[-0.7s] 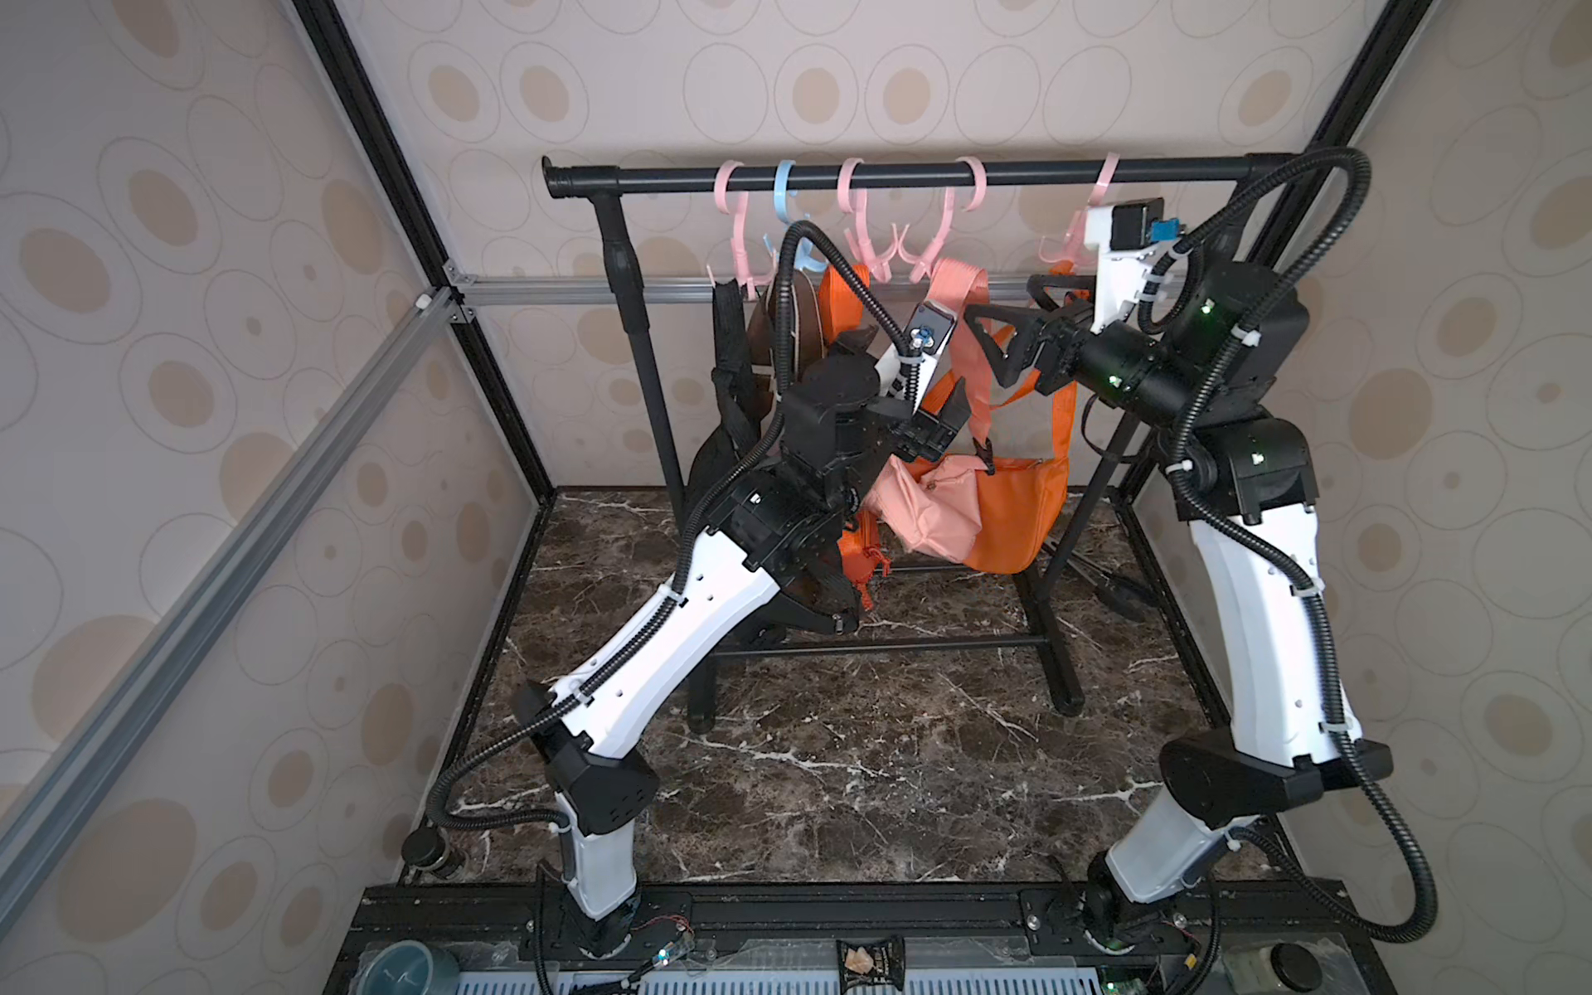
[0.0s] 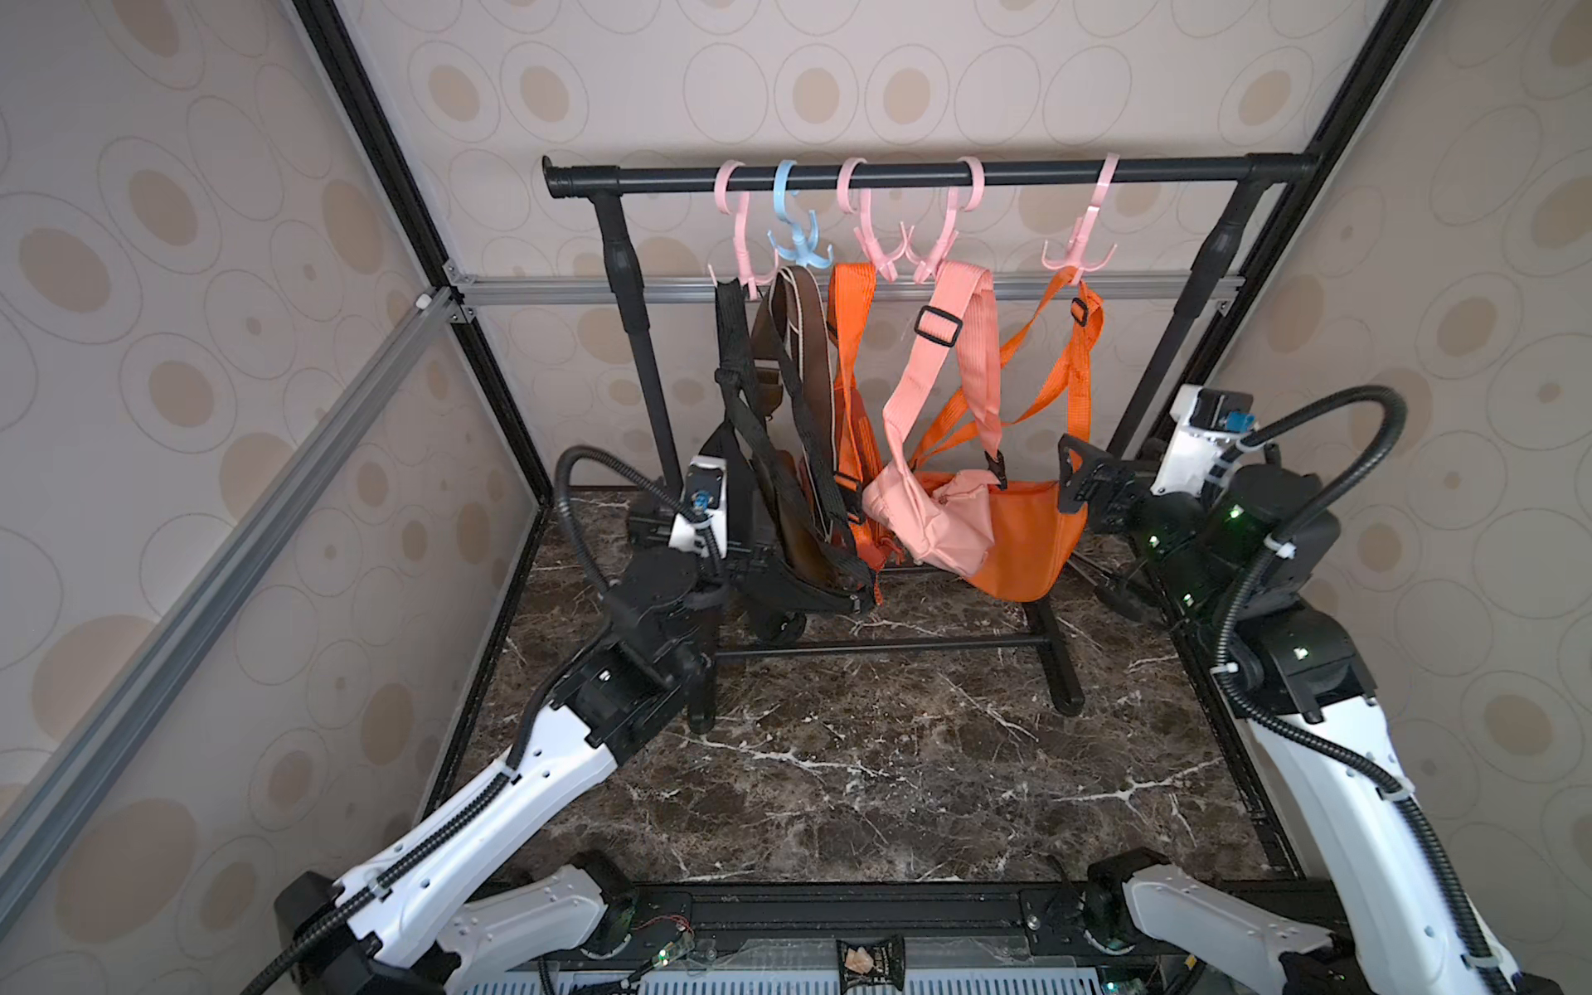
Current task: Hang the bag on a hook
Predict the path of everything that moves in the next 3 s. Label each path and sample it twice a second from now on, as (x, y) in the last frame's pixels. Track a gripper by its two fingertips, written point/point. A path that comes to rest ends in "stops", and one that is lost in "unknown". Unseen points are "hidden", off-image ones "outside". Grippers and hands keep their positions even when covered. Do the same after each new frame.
orange crescent bag: (1020, 498) (1010, 483) (1020, 493) (1015, 490) (998, 470) (1025, 507) (1012, 488)
robot's left gripper: (673, 479)/(758, 489) (578, 618)/(645, 602) (577, 634)/(638, 616) (593, 625)/(655, 614) stops
robot's right gripper: (1062, 437)/(1140, 442) (1069, 596)/(1136, 614) (1054, 583)/(1117, 598) (1050, 587)/(1112, 602) (1022, 600)/(1087, 605) (1024, 615)/(1085, 621) (1021, 619)/(1081, 624)

